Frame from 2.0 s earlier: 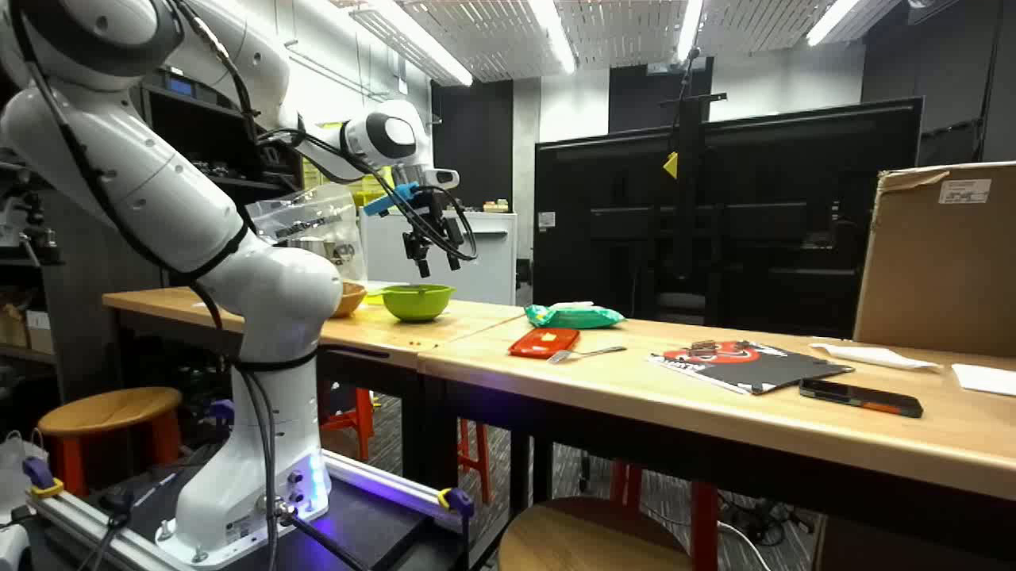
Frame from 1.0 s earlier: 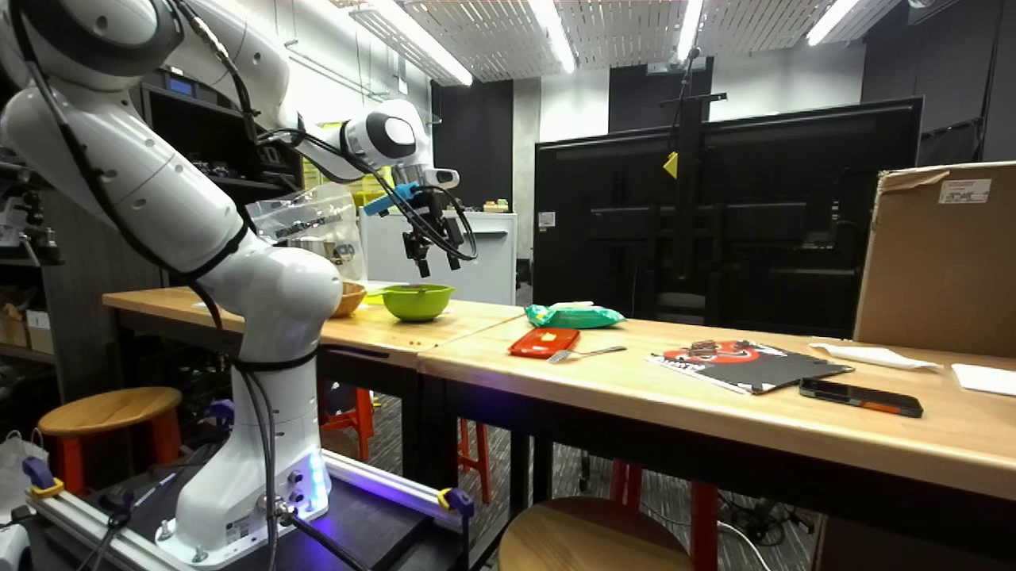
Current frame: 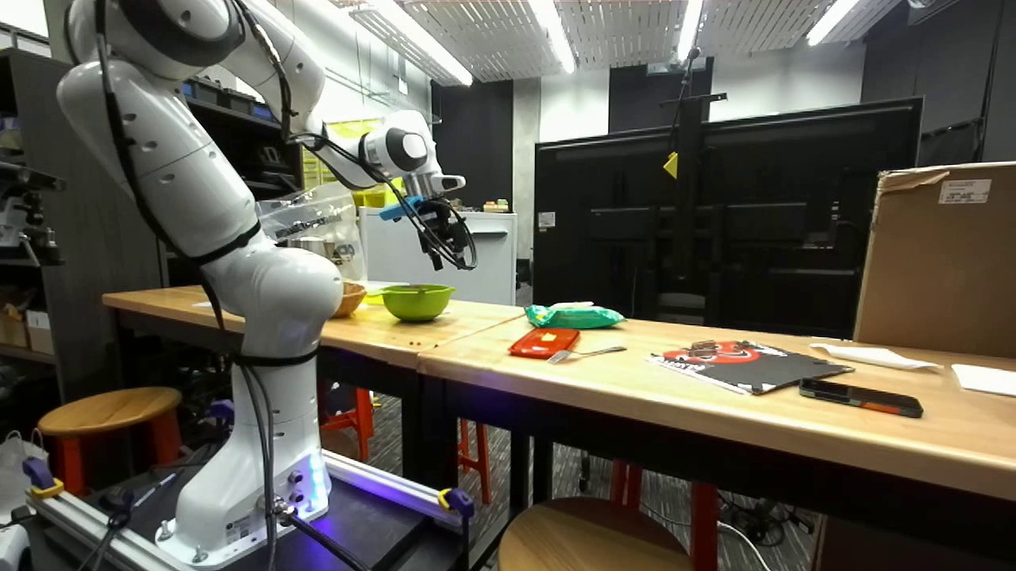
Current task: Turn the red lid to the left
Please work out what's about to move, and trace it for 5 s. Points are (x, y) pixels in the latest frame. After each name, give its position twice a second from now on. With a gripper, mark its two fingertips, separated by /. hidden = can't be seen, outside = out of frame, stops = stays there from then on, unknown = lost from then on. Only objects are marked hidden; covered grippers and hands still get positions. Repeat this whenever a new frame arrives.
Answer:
gripper: (461, 267)/(440, 269) (461, 273)/(449, 269) (459, 280)/(454, 272) (454, 295)/(454, 282) (447, 312)/(449, 305) (445, 316)/(445, 316) (449, 318)/(449, 318) (449, 325)/(449, 325) (444, 327)/(444, 326) (454, 322)/(454, 322) (467, 324)/(467, 323)

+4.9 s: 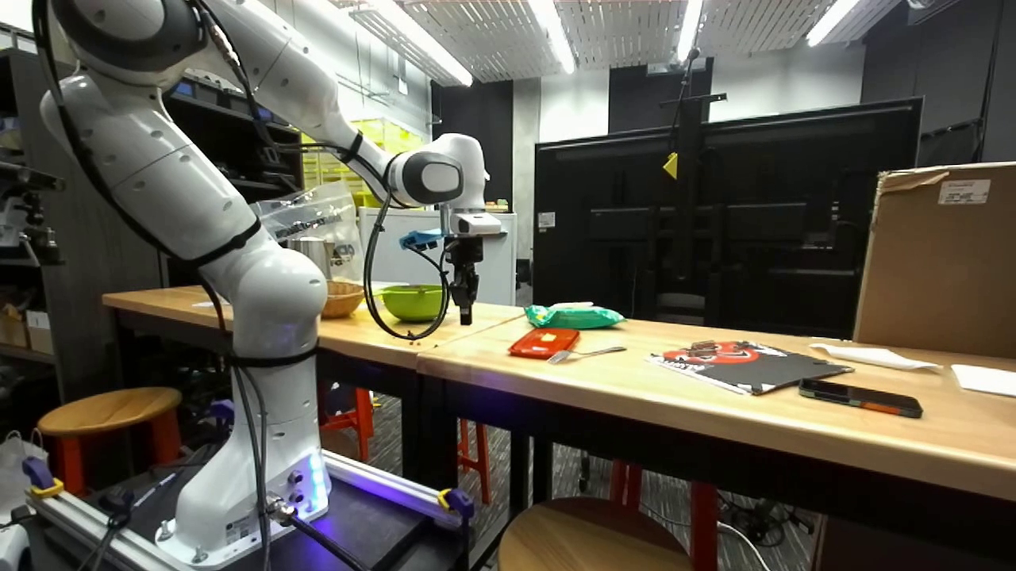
gripper: (466, 323)/(466, 323) (467, 325)/(467, 325) (463, 322)/(465, 321) (406, 302)/(411, 298) (419, 296)/(424, 293) (423, 294)/(428, 291) (434, 297)/(439, 293) (467, 312)/(471, 305) (488, 329)/(489, 326) (499, 338)/(499, 337) (493, 339)/(493, 339)

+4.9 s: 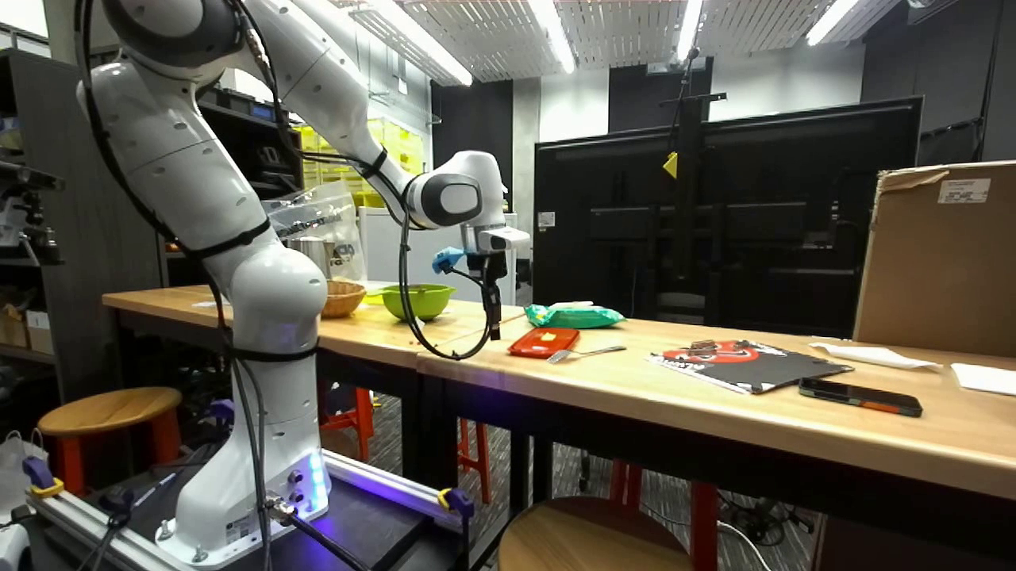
gripper: (496, 338)/(495, 338) (493, 345)/(493, 345) (501, 351)/(501, 351) (516, 344)/(516, 344) (510, 344)/(510, 344) (505, 331)/(505, 331) (495, 326)/(495, 326) (495, 335)/(494, 335) (507, 342)/(507, 341) (520, 337)/(520, 337) (513, 335)/(513, 335)

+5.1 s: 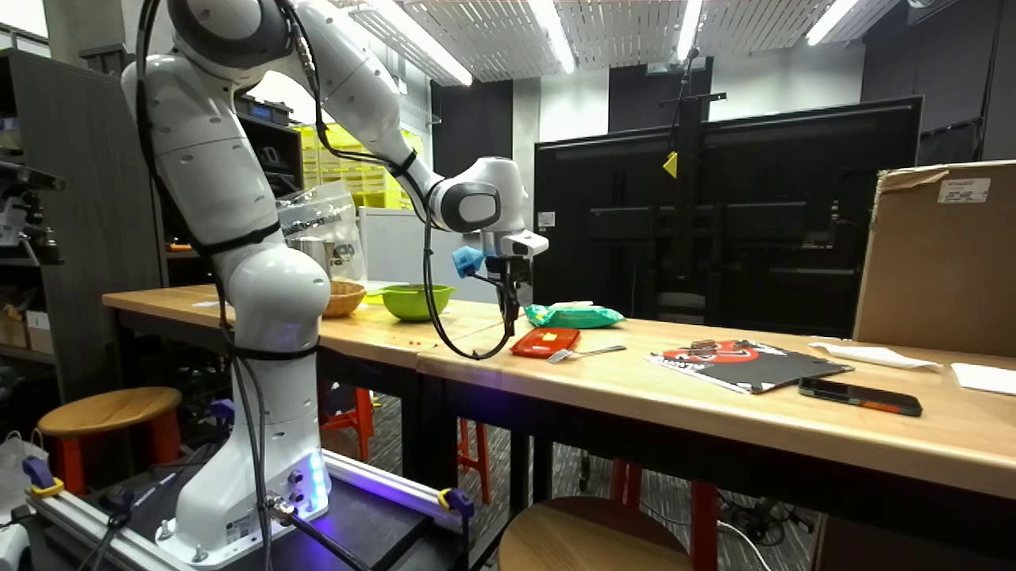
gripper: (510, 335)/(510, 335) (502, 343)/(502, 343) (512, 346)/(512, 346) (528, 342)/(528, 342) (537, 337)/(537, 337) (527, 333)/(527, 333) (508, 346)/(508, 346) (514, 348)/(514, 348) (526, 346)/(526, 346) (546, 334)/(546, 334) (535, 335)/(535, 335)

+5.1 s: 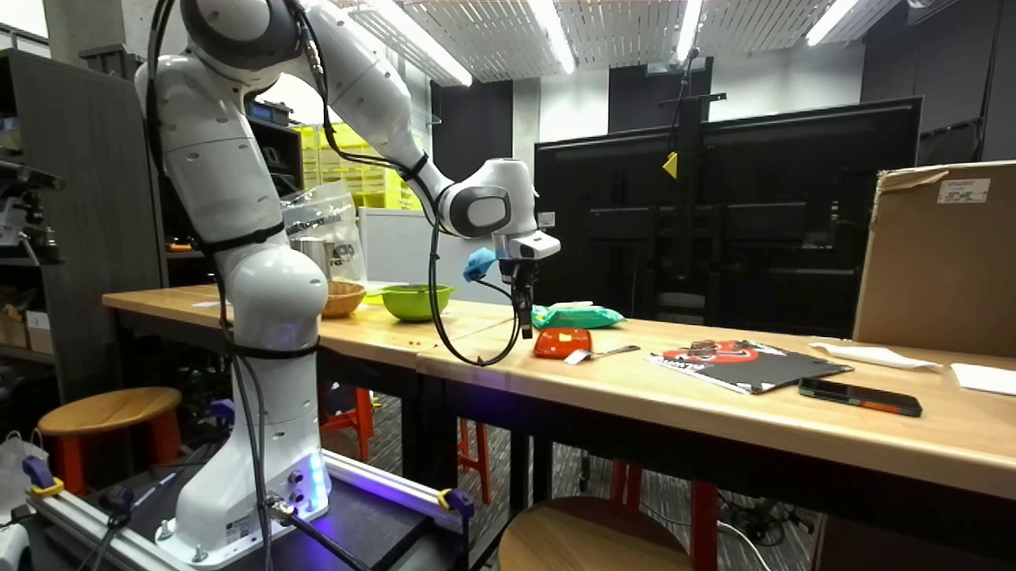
red lid: (562, 343) (562, 343) (562, 343) (562, 343) (562, 343) (562, 343) (563, 343) (568, 343) (576, 343) (582, 343) (589, 344)
metal fork: (600, 352) (600, 352) (600, 352) (600, 352) (600, 352) (600, 352) (601, 352) (606, 352) (612, 352) (622, 352) (631, 352)
gripper: (527, 337)/(527, 337) (515, 338)/(515, 338) (520, 329)/(520, 329) (517, 333)/(517, 333) (519, 344)/(519, 343) (525, 349)/(525, 349) (526, 351)/(526, 351) (534, 349)/(534, 349) (540, 349)/(540, 349) (548, 351)/(548, 351) (563, 348)/(563, 348)

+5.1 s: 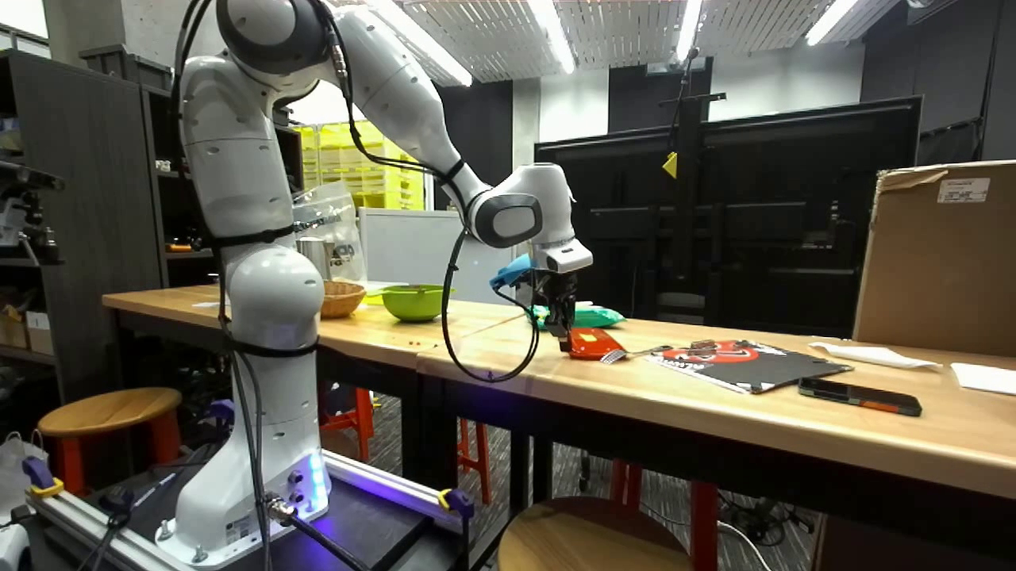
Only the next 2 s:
metal fork: (633, 352) (645, 352) (653, 352) stops
gripper: (567, 349)/(567, 349) (578, 350)/(578, 350) (587, 351)/(588, 350) stops

